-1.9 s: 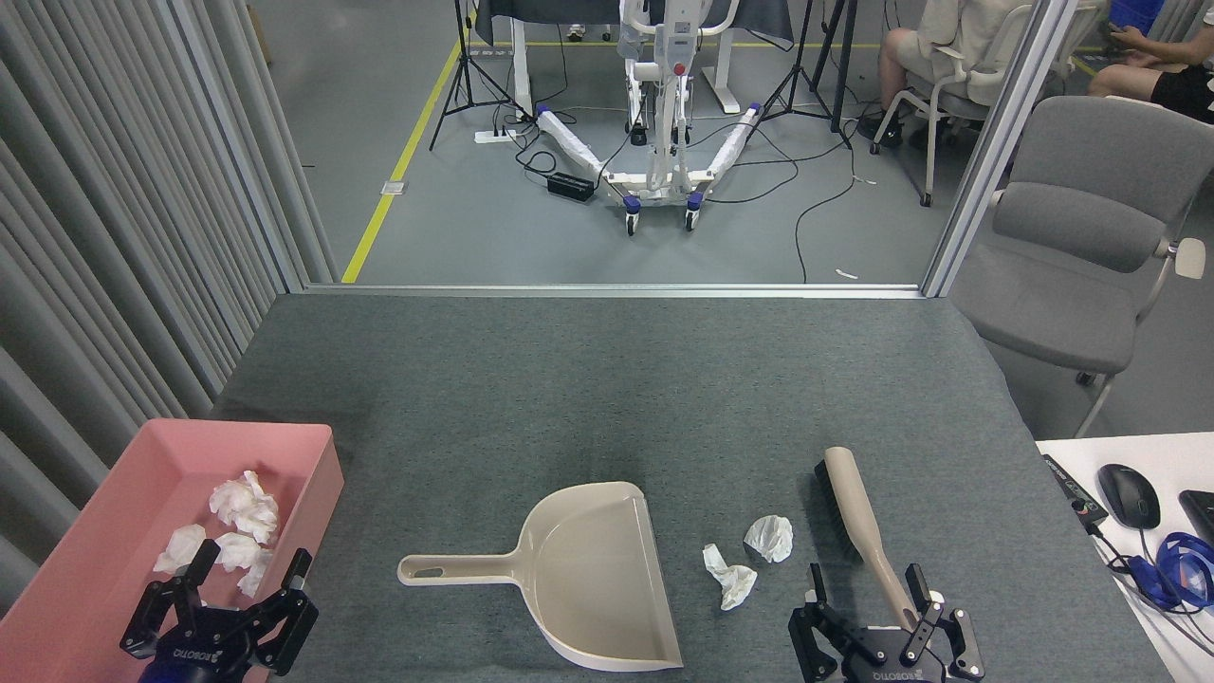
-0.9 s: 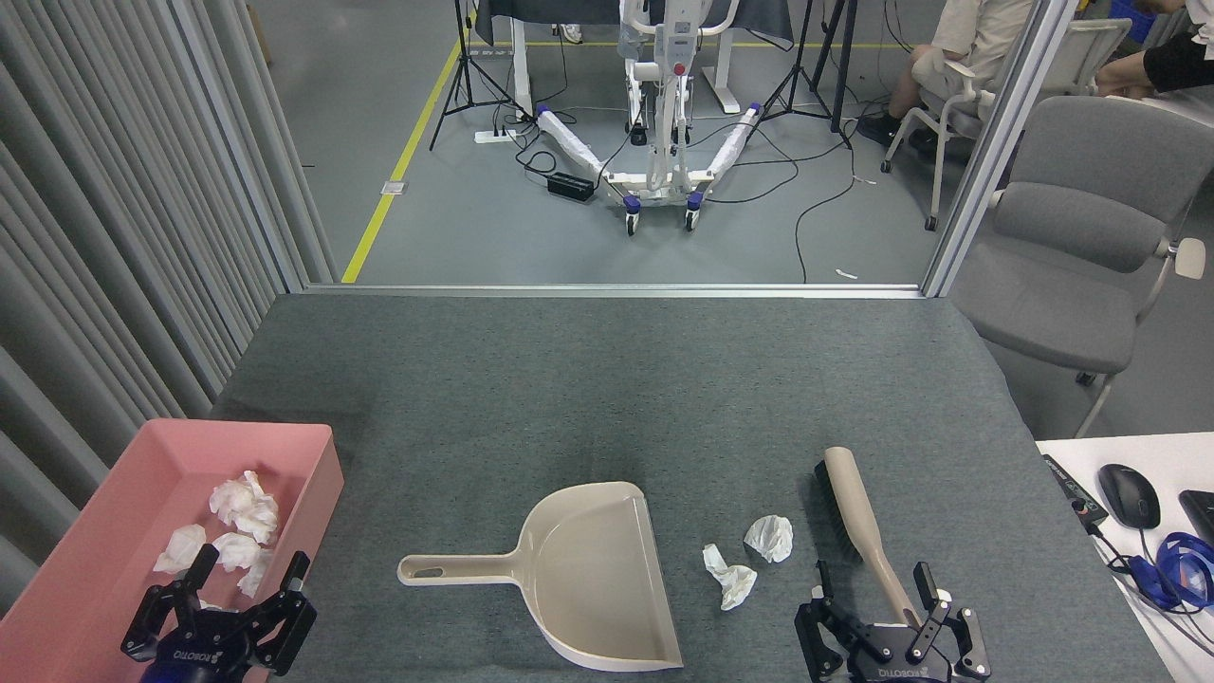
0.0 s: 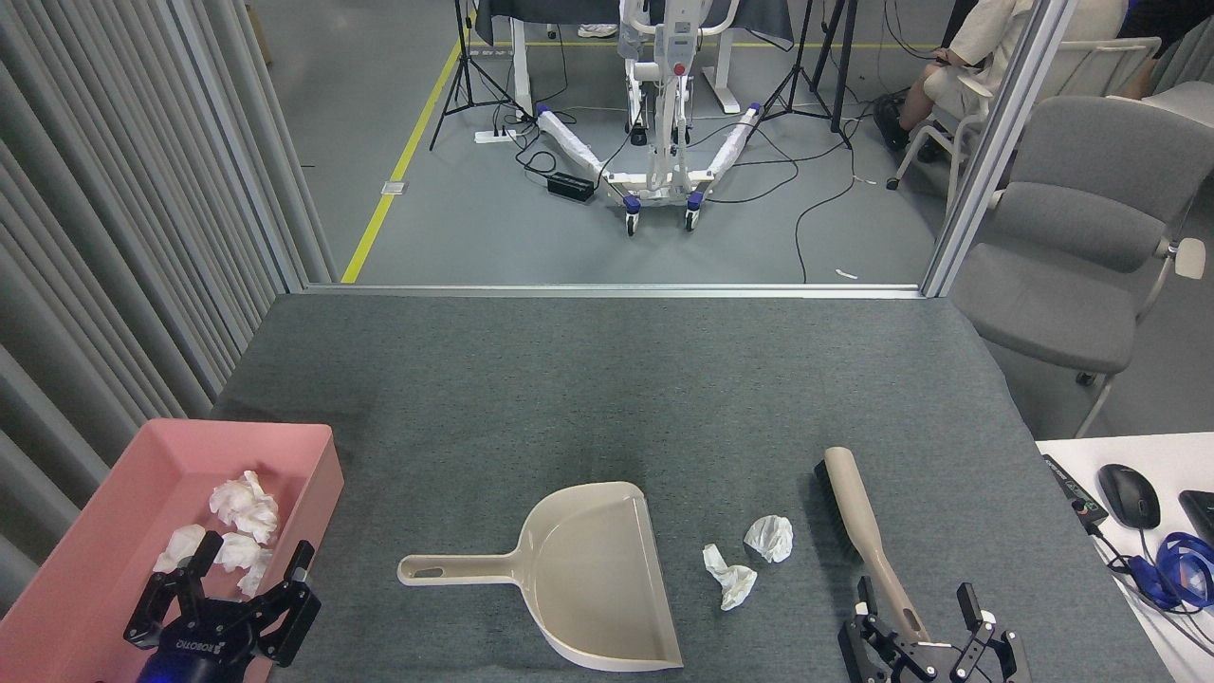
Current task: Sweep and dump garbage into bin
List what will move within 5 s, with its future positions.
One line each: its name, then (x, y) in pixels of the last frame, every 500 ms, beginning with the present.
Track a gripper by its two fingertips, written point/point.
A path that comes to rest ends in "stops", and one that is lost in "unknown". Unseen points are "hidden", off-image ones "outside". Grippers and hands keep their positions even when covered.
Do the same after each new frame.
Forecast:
beige hand brush: (867, 537) (867, 537) (867, 537) (867, 537) (867, 537) (867, 537) (867, 537) (868, 537) (865, 540) (852, 569) (759, 602)
round crumpled white paper: (768, 539) (768, 539) (768, 539) (768, 539) (768, 539) (768, 539) (768, 539) (768, 539) (768, 539) (768, 539) (706, 549)
elongated crumpled white paper: (730, 577) (730, 577) (730, 577) (730, 577) (730, 577) (730, 577) (730, 577) (730, 577) (730, 577) (730, 577) (701, 591)
robot's left gripper: (209, 532)/(296, 539) (210, 522)/(297, 529) (219, 520)/(305, 525) (229, 501)/(312, 501) (307, 558)/(379, 554) (358, 599)/(397, 575) (397, 601)/(430, 569) (415, 586)/(446, 550) (417, 581)/(443, 545) (420, 567)/(435, 544) (430, 557)/(437, 547)
robot's right gripper: (966, 587)/(873, 580) (975, 605)/(885, 595) (968, 621)/(881, 610) (957, 612)/(873, 601) (951, 605)/(869, 594) (945, 604)/(874, 594) (932, 593)/(880, 586) (909, 588)/(888, 585) (898, 589)/(897, 589) (891, 623)/(891, 623) (798, 672)/(798, 672)

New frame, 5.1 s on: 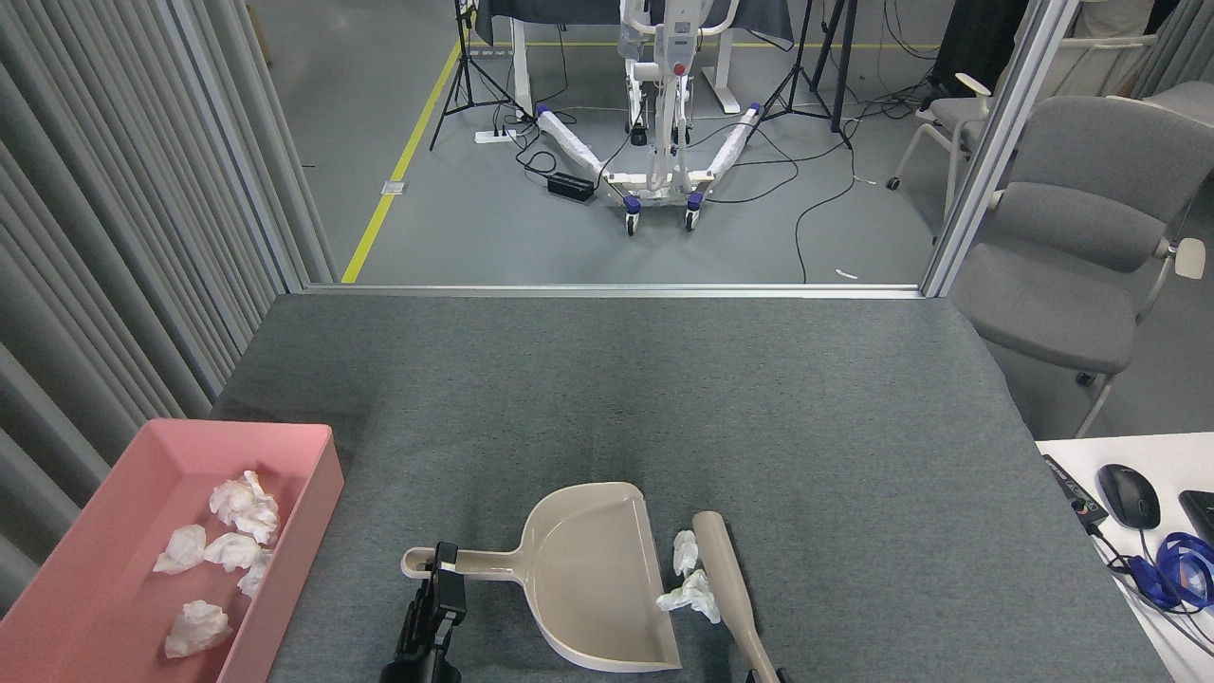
beige dustpan: (575, 575) (577, 575) (569, 573) (559, 564) (562, 555) (542, 544) (450, 503) (276, 459) (90, 470) (23, 490) (9, 449)
beige hand brush: (734, 609) (619, 594) (591, 571) (639, 551) (736, 540) (811, 536) (861, 539) (877, 541) (873, 541) stops
round crumpled white paper: (689, 552) (564, 565) (549, 559) (545, 548) (546, 539) (528, 528) (439, 488) (270, 450) (80, 459) (35, 475) (142, 535)
elongated crumpled white paper: (692, 596) (578, 618) (576, 594) (594, 582) (599, 594) (580, 583) (492, 544) (325, 497) (146, 508) (126, 544) (156, 574)
robot's left gripper: (433, 553)/(438, 547) (436, 555)/(440, 550) (426, 551)/(429, 547) (410, 549)/(411, 545) (406, 543)/(406, 540) (398, 533)/(398, 530) (281, 492)/(280, 489) (74, 470)/(72, 466) outside outside outside
robot's right gripper: (764, 672)/(764, 672) (655, 663)/(655, 663) (623, 649)/(623, 649) (661, 611)/(661, 611) (778, 594)/(778, 594) (851, 586)/(851, 586) (895, 597)/(892, 597) (912, 596)/(910, 596) (907, 593)/(905, 593) (907, 595)/(897, 595) (945, 600)/(876, 595)

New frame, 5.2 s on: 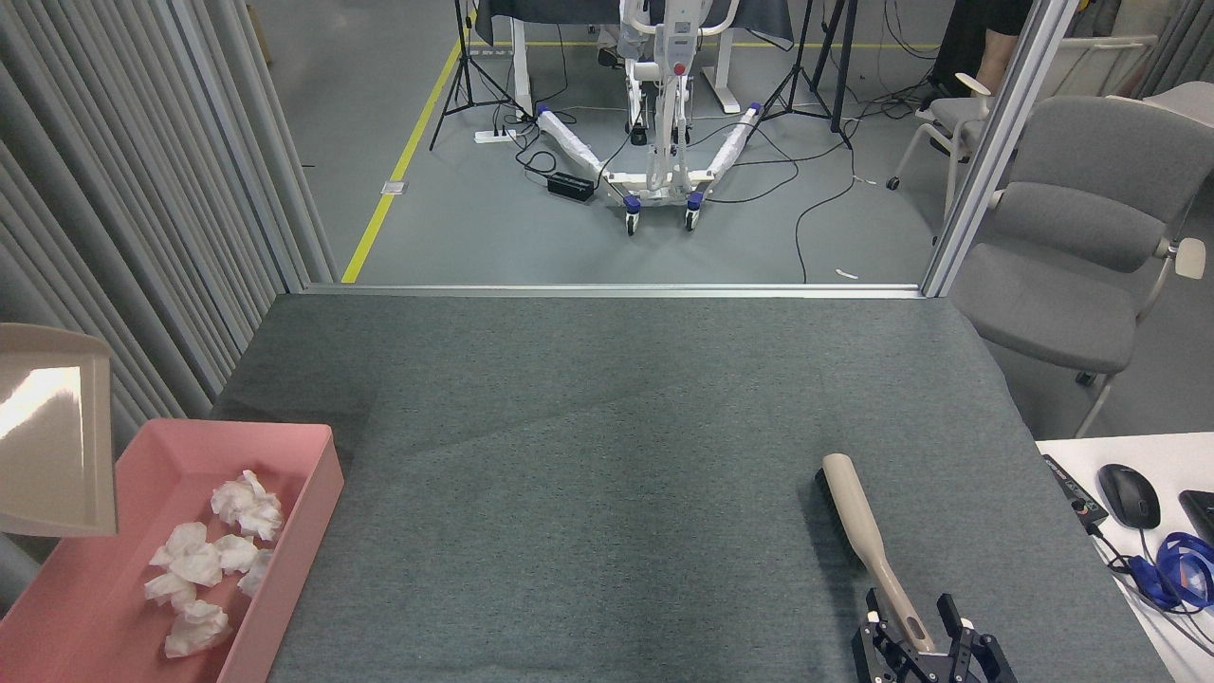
beige dustpan: (4, 429) (175, 401) (409, 441) (522, 499) (534, 541) (544, 566) (543, 571) stops
robot's left gripper: outside outside (260, 418)/(260, 418) (371, 477)/(371, 477) (386, 512)/(386, 512) (402, 525)/(403, 522) (390, 574)/(403, 534) (363, 628)/(377, 593) (287, 564)/(357, 566) (209, 459)/(292, 476) (204, 500)/(285, 515)
robot's right gripper: (948, 599)/(877, 593) (952, 592)/(880, 586) (959, 579)/(876, 570) (962, 569)/(876, 561) (974, 560)/(885, 552) (983, 571)/(891, 562) (978, 573)/(886, 567) (973, 571)/(882, 567) (976, 570)/(884, 566) (960, 562)/(871, 562) (970, 562)/(879, 559)

